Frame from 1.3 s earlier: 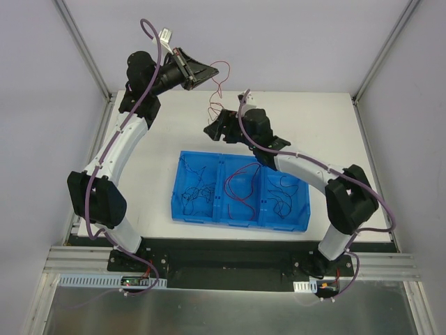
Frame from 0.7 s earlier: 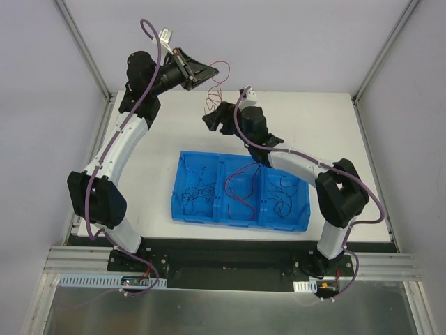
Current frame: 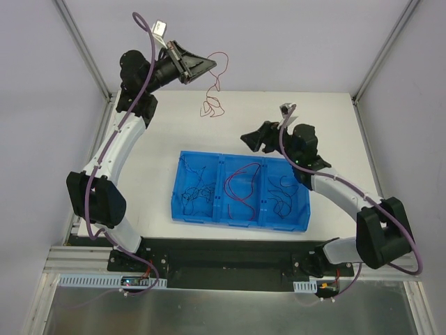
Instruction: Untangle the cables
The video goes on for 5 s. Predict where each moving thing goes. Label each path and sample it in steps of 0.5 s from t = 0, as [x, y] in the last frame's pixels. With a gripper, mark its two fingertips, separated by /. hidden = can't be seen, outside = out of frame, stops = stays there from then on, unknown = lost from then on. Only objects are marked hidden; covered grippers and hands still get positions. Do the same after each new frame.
thin red cable: [215, 89] [217, 90] [218, 90] [217, 88] [219, 87] [218, 87] [212, 91] [219, 105] [246, 150] [256, 178] [242, 186]
robot's left gripper: [215, 61]/[215, 61] [215, 57]/[215, 56] [215, 57]/[215, 56] [216, 57]/[216, 57] [216, 57]/[216, 56] [216, 57]/[217, 56] [195, 58]/[195, 58] [145, 72]/[145, 72] [218, 121]/[218, 121] [238, 178]/[242, 179] [215, 167]/[230, 174]
robot's right gripper: [241, 136]/[253, 135] [227, 115]/[232, 114] [219, 117]/[222, 116] [213, 115]/[216, 113] [210, 116]/[214, 115] [208, 111]/[212, 110] [230, 126]/[230, 126] [298, 142]/[298, 142] [292, 148]/[292, 148] [290, 158]/[290, 158] [266, 169]/[266, 169]

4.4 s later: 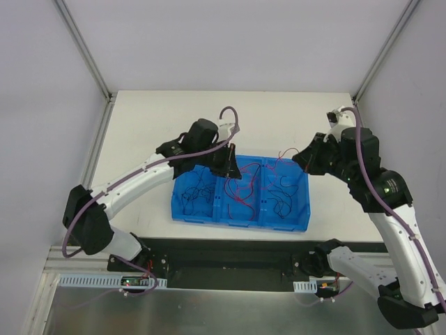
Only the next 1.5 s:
thin red cable: [258, 177] [244, 185] [238, 190] [238, 191]
robot's left gripper: [241, 176]/[242, 177] [220, 172]/[234, 178] [192, 152]/[211, 159] [188, 146]/[207, 153]
robot's right gripper: [293, 157]/[293, 157] [272, 167]/[272, 167] [249, 183]/[250, 183] [239, 183]/[256, 179]

